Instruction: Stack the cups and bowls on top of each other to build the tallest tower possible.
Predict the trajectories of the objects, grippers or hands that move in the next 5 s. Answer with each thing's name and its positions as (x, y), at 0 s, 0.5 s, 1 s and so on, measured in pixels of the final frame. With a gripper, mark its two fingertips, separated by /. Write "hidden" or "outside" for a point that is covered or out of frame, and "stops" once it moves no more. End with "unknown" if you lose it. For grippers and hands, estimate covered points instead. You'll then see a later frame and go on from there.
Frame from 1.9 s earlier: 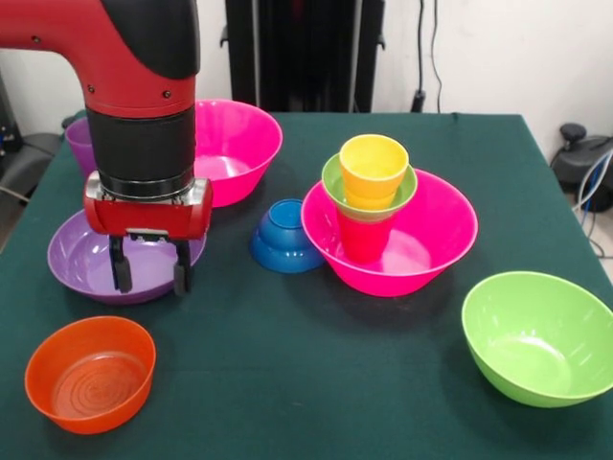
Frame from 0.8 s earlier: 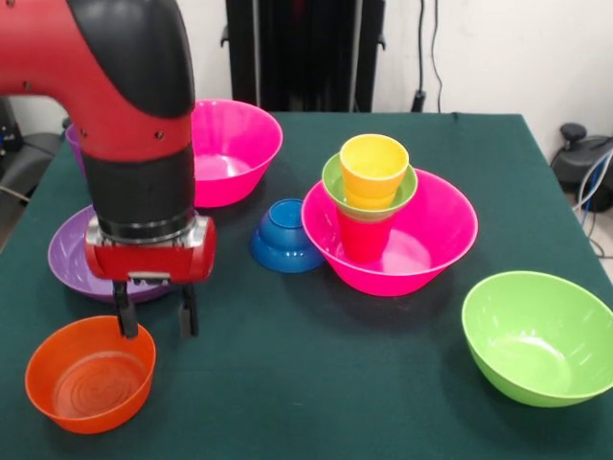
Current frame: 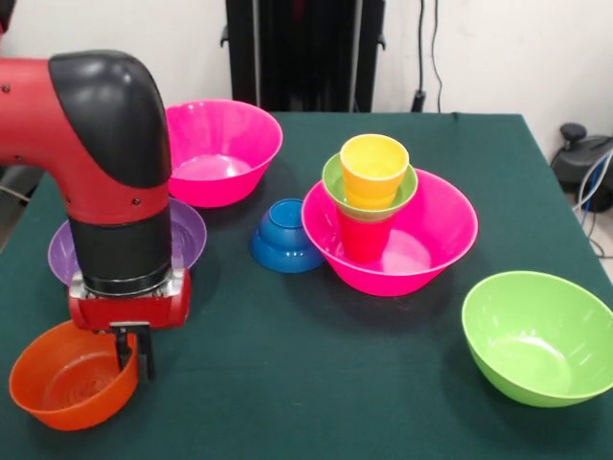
orange bowl: (75, 374) (99, 341) (192, 224) (286, 106) (304, 53) (306, 48) (333, 44) (361, 67) (351, 101) (347, 114) (353, 97)
gripper: (173, 373)/(156, 374) (142, 380)/(142, 380) (211, 287)/(211, 287) (310, 152)/(310, 152) (354, 92)/(354, 92) (350, 78)/(350, 78) (365, 68)/(365, 68) (399, 80)/(399, 80) (401, 110)/(401, 110) (385, 143)/(385, 143) (394, 132)/(394, 132)

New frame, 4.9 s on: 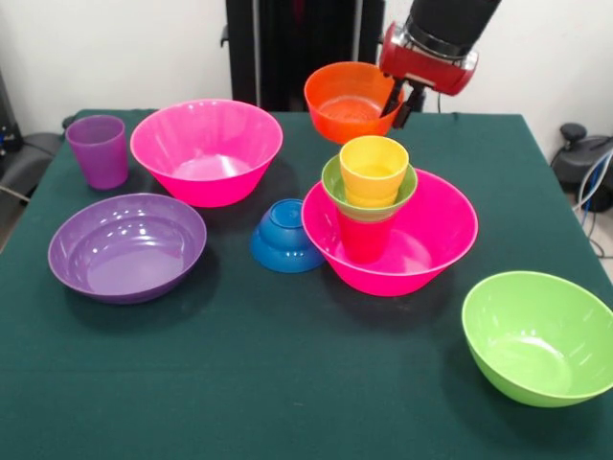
orange bowl: (353, 103) (353, 76) (359, 53) (373, 36) (385, 31) (390, 45) (387, 86) (381, 111) (373, 128) (367, 132) (368, 125)
gripper: (394, 127)/(394, 127) (395, 102)/(395, 102) (402, 82)/(402, 82) (422, 64)/(422, 64) (440, 64)/(440, 64) (443, 77)/(443, 77) (439, 117)/(439, 117) (433, 143)/(433, 143) (422, 158)/(422, 158) (414, 162)/(414, 162) (415, 154)/(415, 154)

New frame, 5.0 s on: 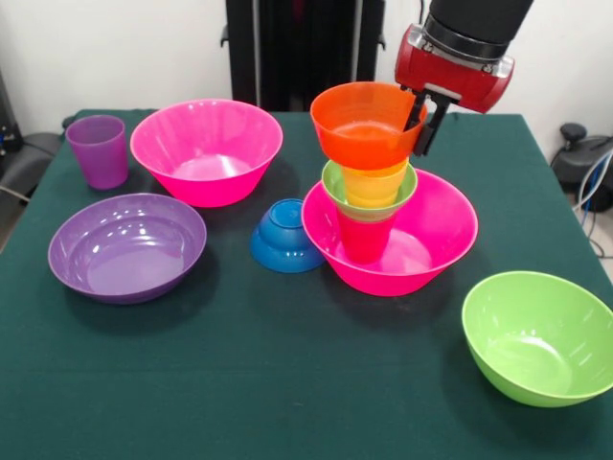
gripper: (415, 154)/(415, 154) (413, 152)/(413, 152) (416, 150)/(416, 150) (422, 150)/(422, 150) (425, 150)/(425, 150) (420, 154)/(420, 154) (431, 161)/(399, 149) (425, 160)/(390, 146) (432, 119)/(396, 104) (436, 58)/(398, 41) (352, 48)/(314, 31)

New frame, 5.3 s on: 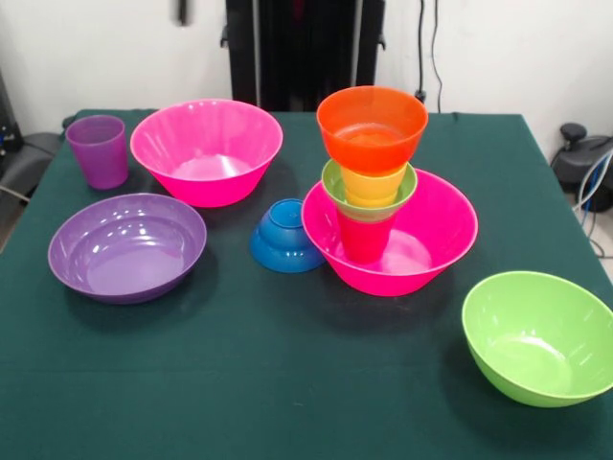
purple cup: (99, 151) (99, 151) (99, 151) (99, 151) (99, 151) (99, 151) (99, 151) (99, 151) (100, 150) (107, 146) (111, 141)
gripper: (265, 47)/(229, 30) (95, 55)/(59, 42) (98, 68)/(68, 60) (166, 80)/(137, 75) (169, 104)/(139, 101) (171, 111)/(143, 109) (146, 113)/(117, 111) (112, 122)/(82, 119) (93, 139)/(63, 136) (122, 157)/(94, 156) (122, 147)/(94, 146)

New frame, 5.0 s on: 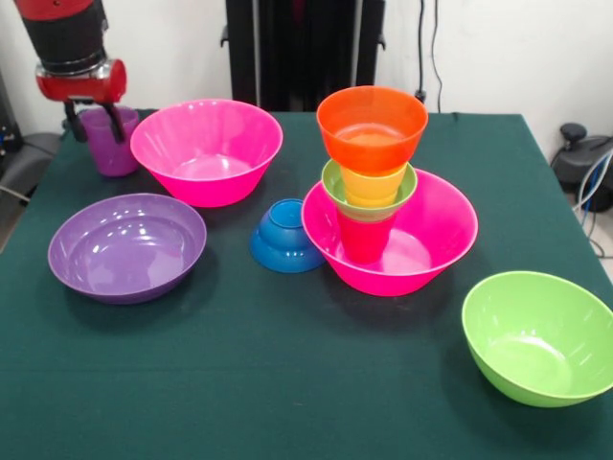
gripper: (121, 145)/(93, 145) (89, 107)/(60, 105) (74, 92)/(43, 90) (101, 85)/(72, 85) (115, 84)/(86, 85) (121, 91)/(93, 92) (126, 96)/(97, 98) (117, 96)/(88, 97) (109, 101)/(79, 101) (101, 116)/(71, 117) (121, 142)/(93, 145)

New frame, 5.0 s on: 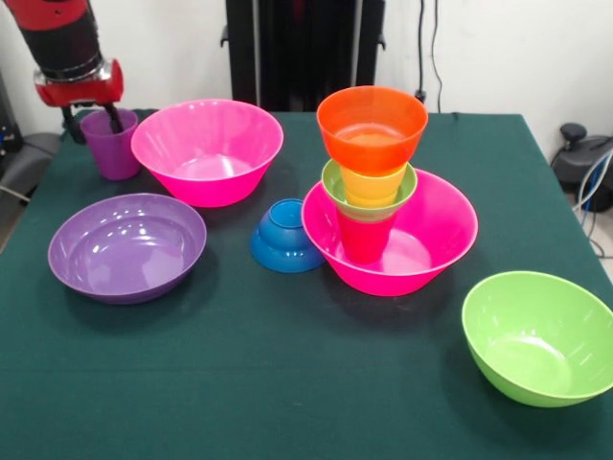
purple cup: (112, 143) (121, 141) (121, 144) (128, 116) (144, 77) (240, 51) (266, 19) (277, 5) (331, 7) (349, 13) (350, 35)
large pink bowl: (208, 151) (217, 151) (235, 153) stops
gripper: (121, 142)/(93, 145) (119, 151)/(100, 153) (109, 153)/(109, 153) (77, 122)/(77, 122) (119, 81)/(119, 81) (211, 56)/(211, 56) (237, 19)/(237, 19) outside outside (320, 6)/(320, 6) (319, 45)/(319, 45)

